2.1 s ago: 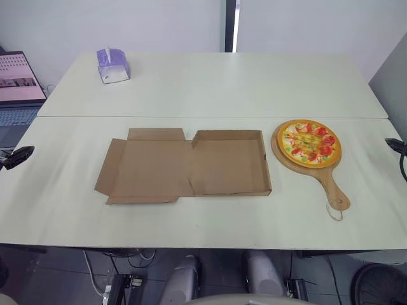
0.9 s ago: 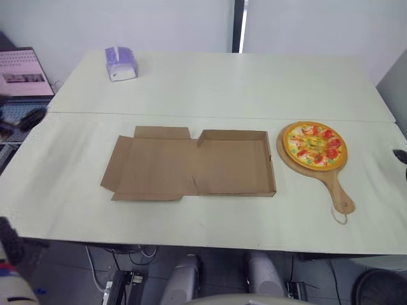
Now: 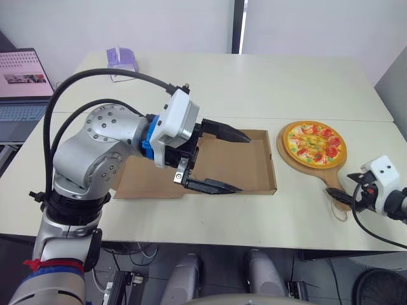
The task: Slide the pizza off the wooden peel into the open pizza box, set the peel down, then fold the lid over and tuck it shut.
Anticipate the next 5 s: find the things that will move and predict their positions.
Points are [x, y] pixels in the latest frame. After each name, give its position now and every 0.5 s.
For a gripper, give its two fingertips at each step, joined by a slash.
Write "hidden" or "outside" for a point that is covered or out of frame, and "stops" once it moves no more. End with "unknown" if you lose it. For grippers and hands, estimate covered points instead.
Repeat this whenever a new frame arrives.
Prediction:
pizza: [315, 145] [313, 145] [301, 130] [269, 104] [237, 109] [234, 140] [235, 161] [230, 161] [226, 164] [226, 164] [223, 163]
wooden pizza peel: [315, 159] [313, 159] [302, 144] [271, 116] [239, 103] [235, 99] [238, 81] [269, 86] [321, 126] [310, 145] [304, 144]
cardboard pizza box: [190, 163] [189, 163] [184, 164] [180, 166] [181, 166] [179, 168] [177, 170] [177, 171] [176, 171] [177, 170] [174, 171]
left gripper: [251, 141]/[243, 190] [250, 140]/[244, 188] [236, 124]/[235, 169] [196, 100]/[205, 138] [166, 100]/[177, 134] [163, 104]/[173, 139] [167, 106]/[176, 141] [189, 99]/[197, 136] [220, 84]/[228, 125] [228, 101]/[233, 140] [167, 132]/[180, 155]
right gripper: [347, 175]/[326, 189] [336, 177]/[319, 185] [323, 164]/[313, 169] [299, 133]/[289, 142] [276, 120]/[269, 132] [274, 116]/[268, 130] [277, 100]/[269, 114] [302, 109]/[292, 120] [342, 149]/[333, 153] [333, 161]/[315, 164] [310, 98]/[287, 116]

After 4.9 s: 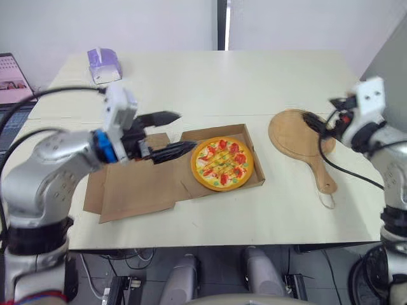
pizza: [222, 163] [226, 164] [230, 164] [230, 164] [231, 165] [233, 163] [225, 159] [214, 151] [212, 146] [204, 146] [200, 146]
wooden pizza peel: [303, 144] [309, 145] [311, 147] [312, 148] [313, 149] [313, 149] [311, 147] [306, 145] stops
cardboard pizza box: [173, 172] [177, 170] [181, 169] [182, 169] [183, 169] [184, 165] [178, 143] [189, 118] [199, 117] [204, 120] [206, 118]
left gripper: [181, 116]/[198, 143] [114, 198]/[110, 205] [106, 203]/[107, 210] [118, 197]/[117, 215] [122, 200]/[122, 211] [123, 197]/[124, 201] [118, 156]/[119, 160] [135, 103]/[136, 107] [155, 93]/[155, 96] [167, 83]/[168, 86] [169, 76]/[169, 79]
right gripper: [329, 100]/[302, 114] [235, 91]/[228, 123] [222, 118]/[222, 153] [221, 120]/[221, 156] [222, 120]/[222, 158] [224, 119]/[223, 157] [239, 117]/[235, 147] [262, 112]/[255, 125] [262, 125]/[260, 128] [251, 152]/[249, 155] [255, 143]/[253, 146]

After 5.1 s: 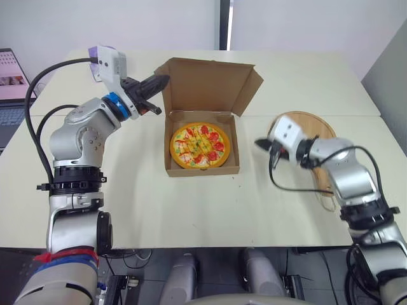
pizza: [200, 146] [200, 146] [200, 146] [199, 146] [198, 147] [195, 148] [193, 147] [192, 148] [190, 148] stops
cardboard pizza box: [206, 118] [204, 116] [201, 114] [199, 114] [194, 119] [191, 136] [189, 126] [189, 127] [189, 139] [189, 144] [188, 145]
left gripper: [169, 75]/[169, 78] [165, 74]/[166, 77] [162, 74]/[162, 77] [158, 76]/[158, 79] [151, 88]/[152, 91] [149, 114]/[151, 118] [148, 95]/[149, 98] [148, 98]/[149, 101] [150, 111]/[151, 114] [151, 125]/[153, 129] [148, 127]/[150, 131]
right gripper: [256, 140]/[254, 142] [250, 116]/[248, 118] [244, 92]/[242, 94] [238, 73]/[236, 75] [231, 79]/[229, 81] [226, 100]/[225, 104] [224, 85]/[222, 88] [221, 87]/[219, 90] [223, 109]/[221, 112] [225, 119]/[220, 125] [225, 131]/[207, 148]

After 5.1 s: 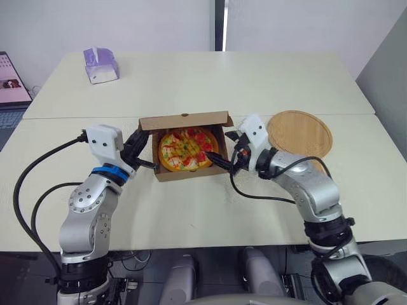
left gripper: [147, 127]/[149, 131] [142, 129]/[145, 132] [146, 141]/[148, 144] [150, 140]/[151, 143] [153, 135]/[154, 137] [162, 141]/[162, 144] [165, 140]/[165, 142] [167, 143]/[167, 146] stops
right gripper: [225, 133]/[205, 152] [233, 99]/[223, 110] [218, 112]/[215, 116] [214, 124]/[212, 127] [214, 132]/[212, 134] [223, 122]/[219, 139] [222, 128]/[217, 160] [220, 132]/[214, 162] [233, 135]/[228, 155] [240, 137]/[238, 143] [224, 146]/[224, 149]

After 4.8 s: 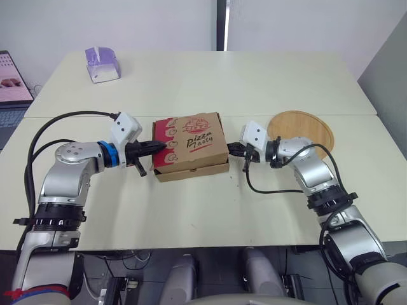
wooden pizza peel: [302, 145] [300, 145] [297, 145] [296, 146] [296, 146] [296, 146] [295, 145] [294, 145] [293, 145] [294, 145] [296, 144]
left gripper: [166, 144]/[167, 146] [165, 147]/[166, 150] [165, 151]/[166, 153] [160, 154]/[161, 157] [152, 158]/[153, 161] [153, 165]/[153, 168] [153, 167]/[154, 170] [156, 165]/[157, 168] [160, 163]/[160, 165] [128, 137]/[129, 140] [147, 159]/[148, 161]
right gripper: [225, 145]/[225, 148] [223, 147]/[222, 150] [221, 149]/[220, 151] [220, 150]/[219, 152] [219, 150]/[218, 153] [217, 151]/[216, 153] [217, 151]/[215, 153] [216, 151]/[215, 153] [215, 151]/[214, 154] [230, 122]/[229, 124] [228, 146]/[227, 148]

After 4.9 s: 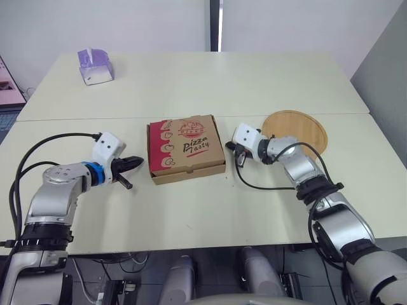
cardboard pizza box: [186, 149] [197, 151] [204, 152] stops
left gripper: [143, 158]/[144, 161] [163, 160]/[163, 163] [169, 161]/[170, 164] [173, 156]/[174, 159] [182, 141]/[183, 144] [183, 150]/[184, 153] [184, 159]/[185, 162] [180, 161]/[181, 164] [169, 153]/[170, 156] [158, 145]/[159, 148] [110, 138]/[119, 145]
right gripper: [226, 143]/[225, 145] [233, 159]/[233, 162] [240, 162]/[240, 164] [242, 158]/[241, 160] [234, 140]/[232, 142] [232, 150]/[231, 152] [231, 160]/[229, 162] [236, 162]/[234, 164] [251, 151]/[250, 154] [266, 140]/[265, 145] [315, 127]/[308, 139]

